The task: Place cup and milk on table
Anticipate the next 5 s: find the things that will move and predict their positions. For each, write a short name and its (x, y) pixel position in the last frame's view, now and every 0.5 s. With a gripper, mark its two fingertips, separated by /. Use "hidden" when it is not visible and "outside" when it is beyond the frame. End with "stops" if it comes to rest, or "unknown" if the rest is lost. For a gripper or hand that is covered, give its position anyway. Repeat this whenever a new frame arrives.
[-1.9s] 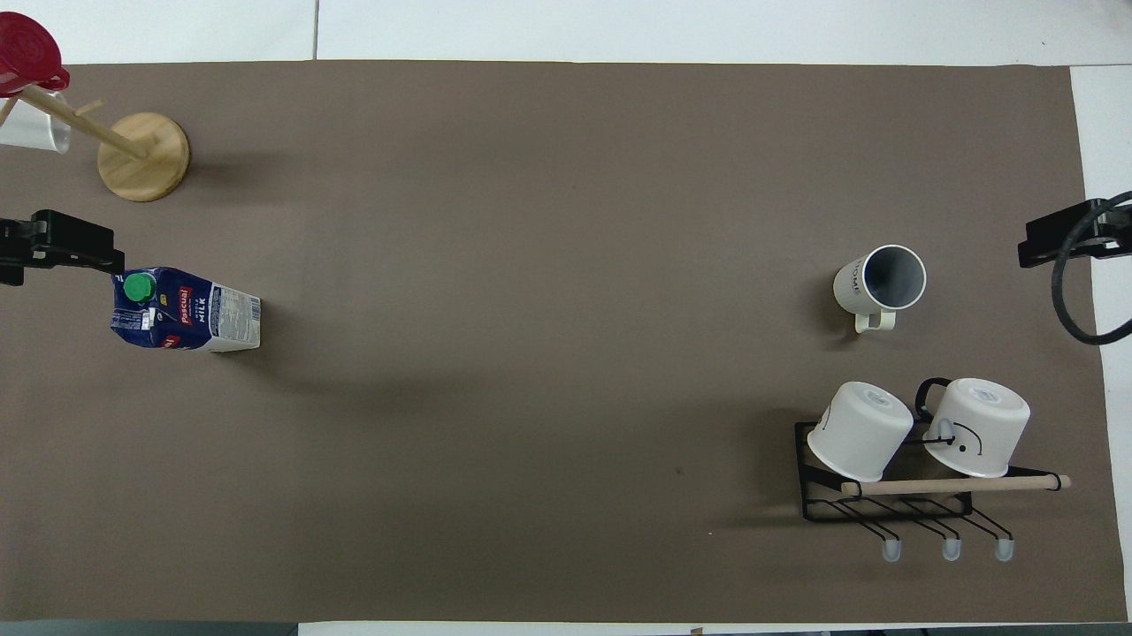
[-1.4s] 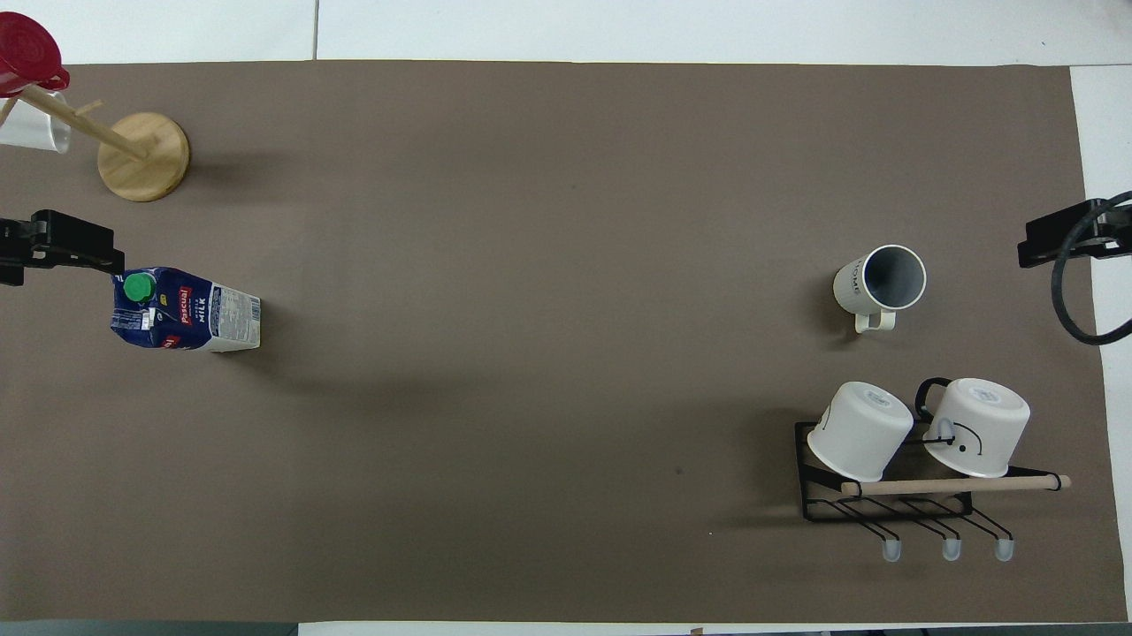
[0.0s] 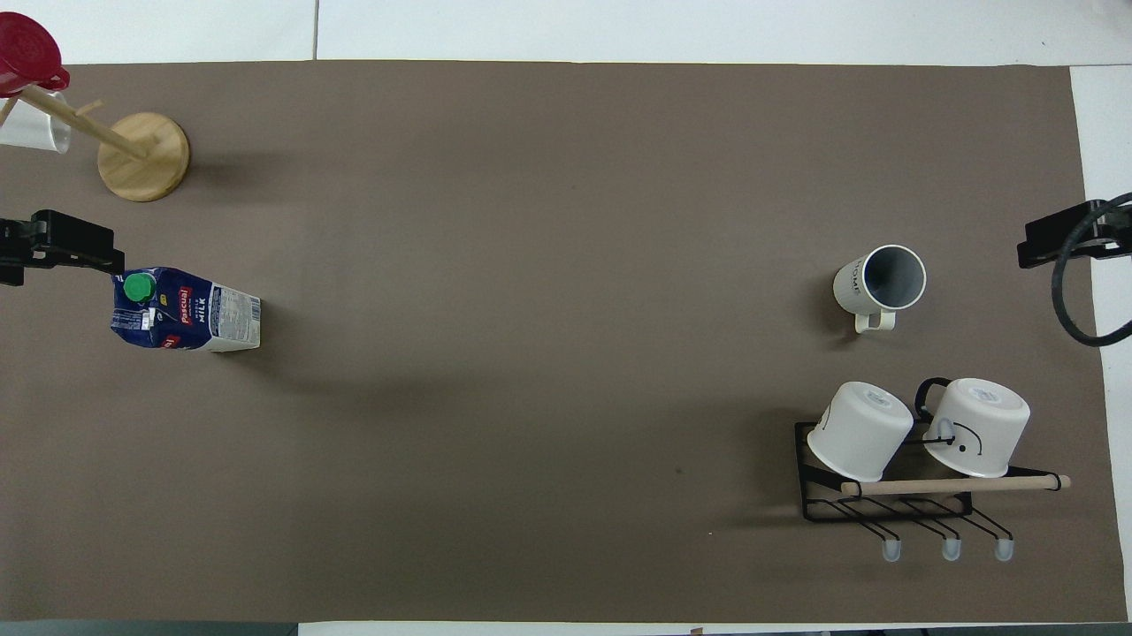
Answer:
blue milk carton: (186, 311) (186, 311) (186, 311) (186, 311) (186, 311) (186, 311) (186, 311) (185, 309) (177, 303) (153, 301) (133, 301)
white cup with dark interior: (879, 284) (879, 284) (879, 284) (879, 284) (879, 284) (879, 284) (875, 290) (808, 274) (701, 275) (640, 297) (617, 311)
robot's left gripper: (113, 262)/(18, 273) (113, 262)/(18, 273) (113, 262)/(18, 274) (130, 259)/(40, 269) (147, 275)/(65, 283) (173, 287)/(96, 295) (181, 284)/(105, 293) (170, 283)/(119, 290) (157, 281)/(123, 287) (110, 275)/(73, 280) (103, 281)/(65, 286)
robot's right gripper: outside/(1029, 255) (1130, 262)/(1023, 264) (1066, 221)/(979, 242) (968, 227)/(910, 264) (944, 242)/(891, 279) (921, 260)/(887, 283) (900, 272)/(898, 273) (872, 254)/(869, 255) (716, 269)/(713, 269) (664, 299)/(661, 299) (645, 309)/(642, 309)

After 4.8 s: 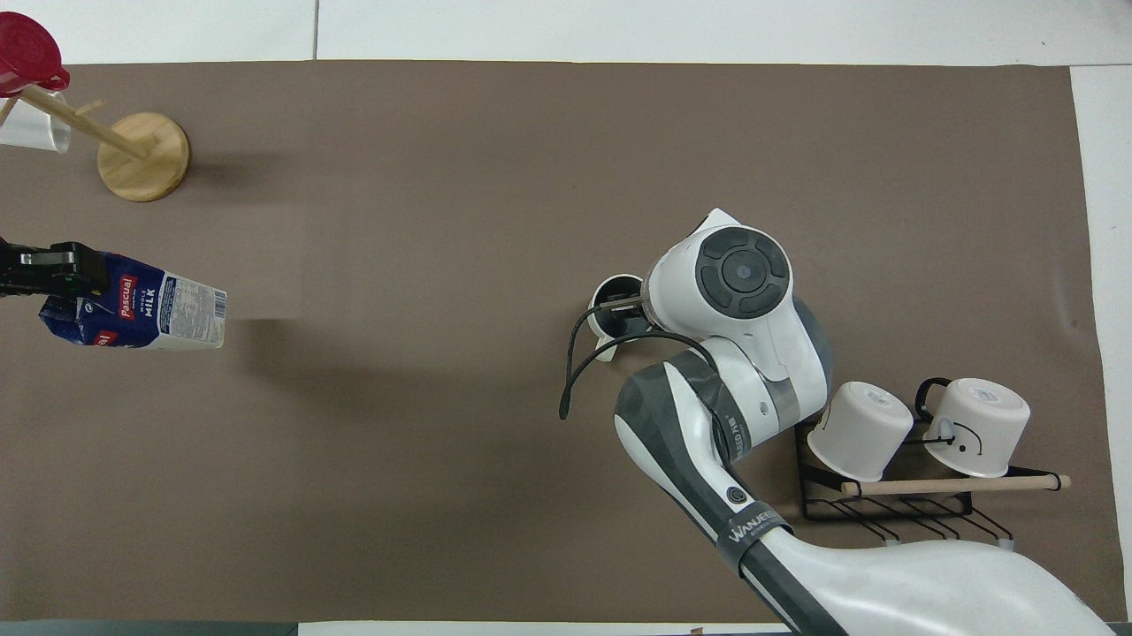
blue milk carton: (134, 302) (133, 300) (216, 291) (397, 290) (498, 290) (538, 295) hidden (538, 302) stops
robot's left gripper: (102, 279)/(64, 284) (99, 277)/(61, 282) (193, 265)/(155, 268) (417, 259)/(381, 265) (509, 273)/(476, 280) (544, 269)/(512, 275) (555, 287)/(523, 293) (556, 287)/(510, 296) (539, 261)/(459, 280) (360, 247)/(273, 263) (185, 247)/(95, 259)
robot's right gripper: (653, 306)/(651, 307) (656, 303)/(636, 305) (791, 255)/(714, 250) (958, 276)/(872, 266) outside/(1032, 276) outside/(1037, 260) outside/(1036, 260) outside/(1026, 262) stops

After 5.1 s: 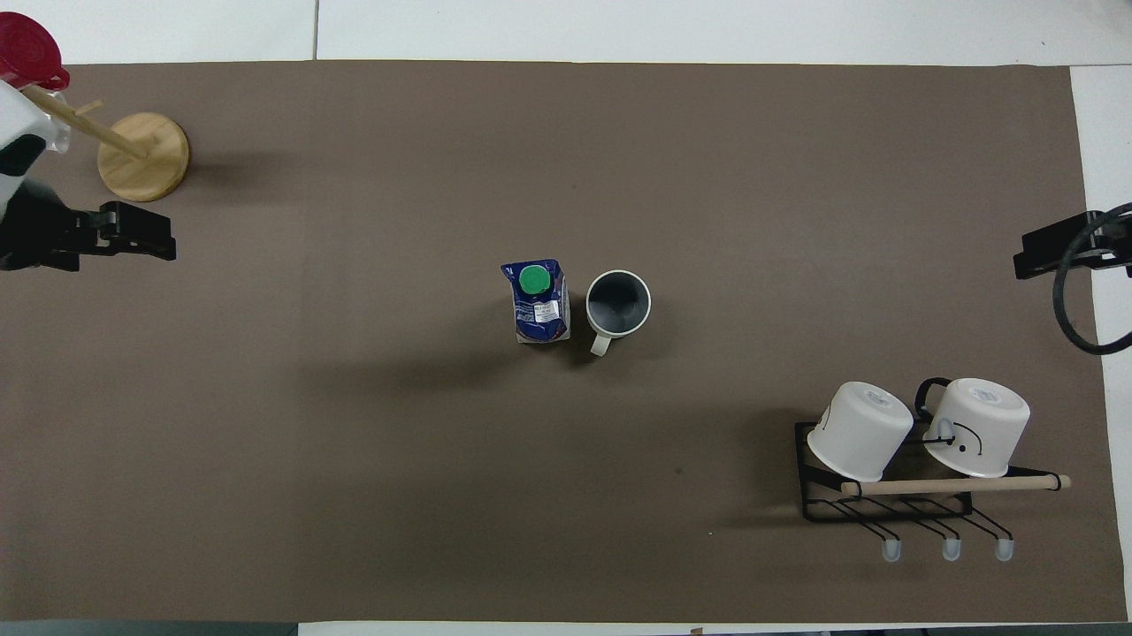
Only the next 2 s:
robot's left gripper: (163, 247)/(72, 259) (93, 250)/outside (104, 275)/(9, 284) stops

